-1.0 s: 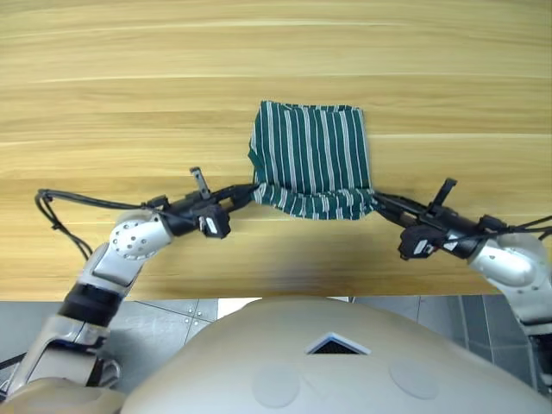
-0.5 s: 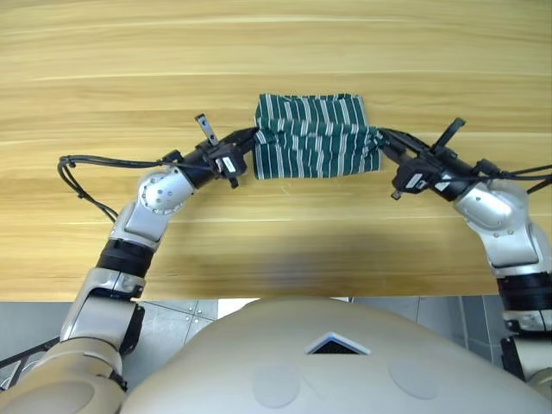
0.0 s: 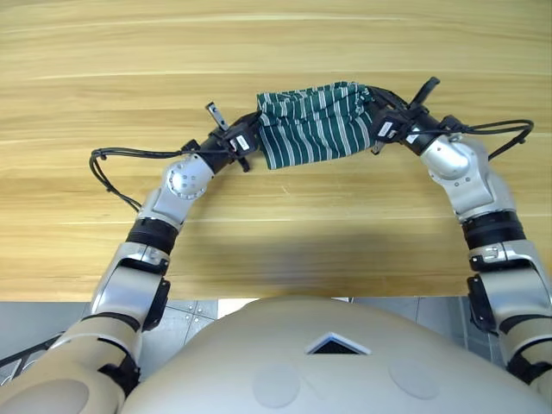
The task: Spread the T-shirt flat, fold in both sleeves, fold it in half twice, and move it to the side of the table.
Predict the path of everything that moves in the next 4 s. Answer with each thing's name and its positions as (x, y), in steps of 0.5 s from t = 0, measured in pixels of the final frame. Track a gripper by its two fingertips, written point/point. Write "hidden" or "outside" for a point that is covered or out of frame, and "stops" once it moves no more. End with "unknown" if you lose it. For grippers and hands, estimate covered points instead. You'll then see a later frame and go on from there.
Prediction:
green striped T-shirt: (316, 124) (322, 115) (327, 106) (329, 104) (329, 104) (390, 116) (468, 130) (511, 150) (514, 153)
left gripper: (264, 110)/(267, 116) (214, 92)/(233, 101) (164, 74)/(199, 86) (128, 90)/(166, 92) (125, 95)/(163, 94) (120, 98)/(157, 95) (112, 102)/(149, 97) (87, 110)/(125, 101) (168, 86)/(208, 86)
right gripper: (361, 91)/(365, 86) (363, 81)/(382, 66) (365, 71)/(399, 45) (300, 63)/(338, 30) (300, 77)/(336, 53) (385, 103)/(410, 87) (488, 130)/(500, 122) (538, 156)/(545, 150) (339, 82)/(381, 77)

